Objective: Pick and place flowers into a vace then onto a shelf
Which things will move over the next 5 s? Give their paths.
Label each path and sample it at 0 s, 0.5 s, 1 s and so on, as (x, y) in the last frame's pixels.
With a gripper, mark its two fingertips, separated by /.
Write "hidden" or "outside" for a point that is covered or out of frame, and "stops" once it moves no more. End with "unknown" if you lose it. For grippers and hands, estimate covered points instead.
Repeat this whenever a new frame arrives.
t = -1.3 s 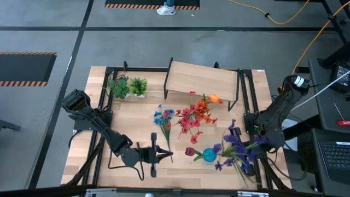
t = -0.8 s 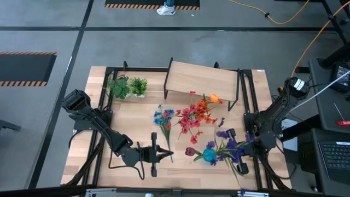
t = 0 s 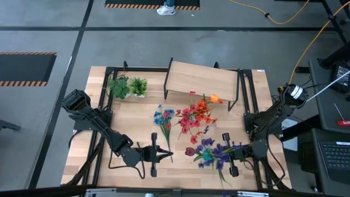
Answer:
purple flower bunch: (215, 154) (216, 157) (217, 159) (218, 161) (219, 160) stops
robot's left gripper: (173, 153)/(173, 153) (173, 154)/(173, 154) (173, 154)/(173, 154) (173, 154)/(173, 154) (174, 149)/(174, 150) (175, 142)/(176, 146) (171, 136)/(174, 140) (167, 134)/(170, 138) (166, 130)/(169, 132) (165, 132)/(168, 134) (164, 134)/(168, 136)
robot's right gripper: (211, 157)/(211, 157) (210, 156)/(209, 154) (212, 161)/(211, 155) (217, 163)/(215, 155) (220, 160)/(219, 153) (220, 157)/(219, 150) stops

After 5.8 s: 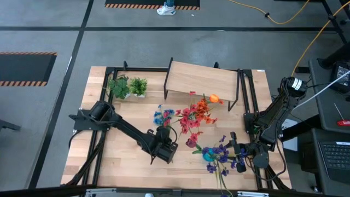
purple flower bunch: (220, 158) (220, 158) (220, 158) (220, 158) (220, 158) (220, 158) (226, 163) (220, 158) (216, 156) stops
blue flower bunch: (165, 125) (165, 129) (166, 133) (166, 137) (166, 142) (171, 154) (168, 157) (167, 156) (166, 155) (165, 151) (164, 146)
robot's left gripper: (166, 136)/(170, 138) (164, 138)/(168, 140) (160, 144)/(162, 145) (151, 147)/(151, 147) (150, 151)/(150, 152) (156, 159)/(156, 159) (151, 161)/(151, 161) (150, 159)/(150, 159) (150, 158)/(150, 158) (149, 157)/(149, 157) (147, 152)/(147, 152)
robot's right gripper: (220, 157)/(219, 150) (220, 157)/(219, 150) (220, 157)/(219, 150) (220, 157)/(219, 150) (221, 161)/(219, 153) (230, 178)/(225, 170) (239, 189)/(234, 180) (230, 181)/(225, 172) (223, 174)/(219, 166) (232, 167)/(228, 159) (239, 154)/(235, 145)

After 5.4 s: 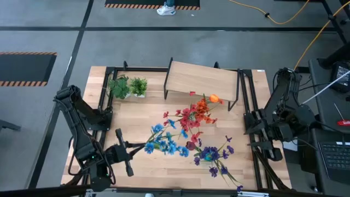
blue flower bunch: (163, 142) (177, 144) (190, 146) (204, 148) (204, 145) (205, 143) (209, 142) (215, 137) (222, 132) (228, 129) (235, 130)
robot's left gripper: (146, 144)/(146, 144) (162, 138)/(162, 138) (179, 135)/(179, 135) (187, 138)/(187, 139) (189, 131)/(189, 132) (190, 130)/(190, 131) (190, 134)/(190, 134) (188, 135)/(188, 140) (175, 141)/(175, 146) (169, 148)/(169, 148) (163, 141)/(163, 141)
robot's right gripper: (247, 145)/(244, 135) (229, 140)/(228, 130) (208, 145)/(207, 135) (197, 148)/(195, 138) (190, 142)/(189, 131) (190, 141)/(188, 131) (190, 140)/(189, 134) (189, 137)/(189, 137) (206, 126)/(206, 126) (215, 128)/(215, 127) (222, 128)/(222, 127)

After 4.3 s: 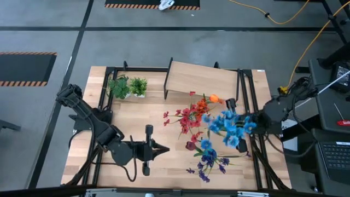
blue flower bunch: (225, 129) (232, 130) (239, 130) (240, 142) (235, 144) (230, 149) (228, 152) (226, 154) (225, 156) stops
robot's left gripper: (170, 148)/(170, 149) (165, 146)/(165, 146) (161, 140)/(161, 140) stops
robot's right gripper: (212, 129)/(212, 128) (220, 128)/(220, 127) (226, 136)/(226, 135) (226, 146)/(226, 146) (223, 149)/(223, 149) (219, 152)/(219, 152) (217, 156)/(216, 155) (216, 156)/(216, 155) (217, 159)/(216, 157) (218, 162)/(214, 152) (221, 159)/(217, 149)

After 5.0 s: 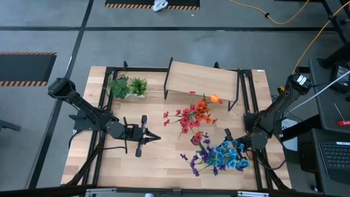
blue flower bunch: (226, 156) (228, 163) stops
robot's left gripper: (161, 138)/(161, 139) (161, 138)/(161, 139) (161, 138)/(161, 138) (161, 139)/(161, 139) (162, 138)/(162, 138) (170, 132)/(170, 136) (171, 117)/(173, 125) (177, 111)/(179, 119) (186, 111)/(188, 118) (187, 111)/(188, 118) (189, 111)/(190, 118)
robot's right gripper: (221, 160)/(216, 150) (223, 157)/(218, 147) (223, 157)/(219, 147) (221, 159)/(218, 149) (222, 153)/(220, 146) (218, 138)/(218, 138) (217, 133)/(217, 133) (215, 128)/(215, 128) stops

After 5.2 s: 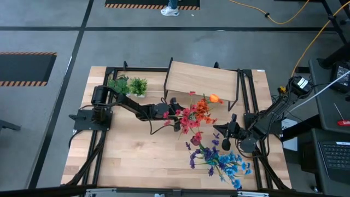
vase with red and orange flowers: (195, 115) (196, 113) (196, 113) (200, 116) (199, 116) (199, 116) (200, 117) (203, 117) (202, 117) (202, 117) (192, 115)
robot's left gripper: (189, 110)/(190, 118) (190, 110)/(191, 117) (191, 110)/(192, 117) (191, 114)/(191, 117) (191, 114)/(192, 117) (191, 112)/(192, 120) (195, 113)/(195, 120) (198, 112)/(198, 120) (198, 113)/(198, 118) (198, 113)/(198, 118) (190, 110)/(190, 115)

